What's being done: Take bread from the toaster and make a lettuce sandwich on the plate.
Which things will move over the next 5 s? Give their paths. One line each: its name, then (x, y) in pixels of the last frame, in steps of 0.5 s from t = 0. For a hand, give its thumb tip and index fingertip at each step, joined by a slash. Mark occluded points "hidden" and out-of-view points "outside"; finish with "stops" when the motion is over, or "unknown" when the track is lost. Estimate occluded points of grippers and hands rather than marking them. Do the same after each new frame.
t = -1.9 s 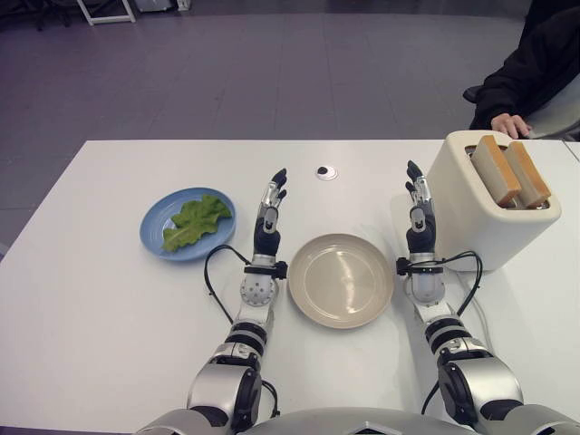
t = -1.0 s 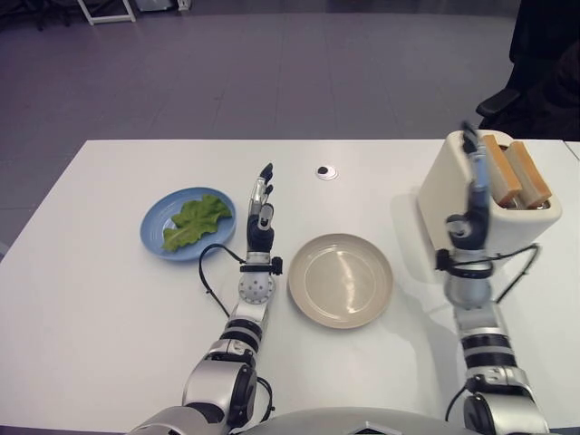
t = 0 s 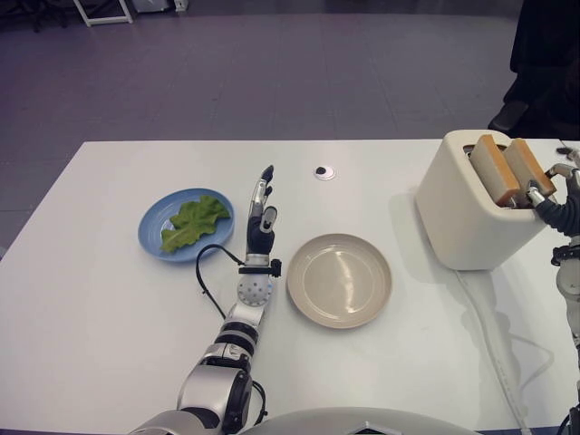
white bread slice: (523, 179) (463, 172) (393, 212) (340, 279) stops
green lettuce leaf: (196, 222) (196, 222) (196, 222) (196, 222) (196, 222) (205, 201) (215, 180) (297, 229) (332, 264) (339, 275) (341, 277)
left robot hand: (272, 208)/(271, 166) (268, 208)/(268, 164) (262, 207)/(262, 157) (239, 207)/(231, 151) (197, 214)/(167, 156) (197, 206)/(177, 166) (197, 197)/(188, 176) (270, 239)/(270, 225) (305, 268)/(309, 253) (315, 281)/(319, 259) (314, 281)/(319, 238)
right robot hand: (530, 186)/(547, 174) (490, 174)/(505, 160) (423, 205)/(432, 190) (370, 256)/(369, 246) (396, 245)/(390, 241) (396, 249)/(390, 246) (397, 254)/(390, 250) (412, 249)/(403, 243) (463, 233)/(453, 225) (512, 194)/(521, 170) (492, 193)/(528, 148)

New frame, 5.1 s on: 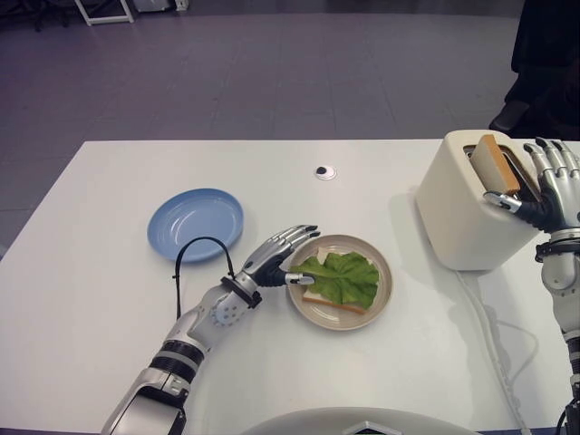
white bread slice: (339, 280) (339, 280) (339, 280) (339, 280) (339, 280) (338, 281) (336, 282) (333, 260) (333, 217) stops
white bread slice: (490, 178) (499, 166) (466, 109) (365, 235) (347, 262) (347, 262) (346, 262) (340, 243) (338, 200) stops
green lettuce leaf: (341, 277) (341, 277) (341, 277) (341, 277) (341, 277) (340, 278) (339, 279) (334, 259) (333, 212) stops
beige plate: (340, 281) (340, 281) (340, 281) (340, 281) (340, 281) (340, 281) (340, 281) (335, 258) (335, 213) stops
left robot hand: (314, 280)/(319, 233) (310, 273)/(314, 224) (283, 249)/(282, 190) (258, 261)/(264, 177) (309, 334)/(336, 275) (326, 338)/(347, 306) (318, 372)/(330, 370) (338, 333)/(341, 325) (306, 251)/(310, 229) (224, 221)/(236, 147) (226, 223)/(231, 154)
right robot hand: (485, 195)/(527, 146) (505, 179)/(519, 156) (504, 128)/(525, 107) (386, 224)/(390, 210) (362, 245)/(365, 233) (449, 202)/(437, 131) (396, 334)/(382, 309) (358, 334)/(355, 324) (368, 252)/(368, 229) (425, 210)/(432, 139) (408, 226)/(415, 153)

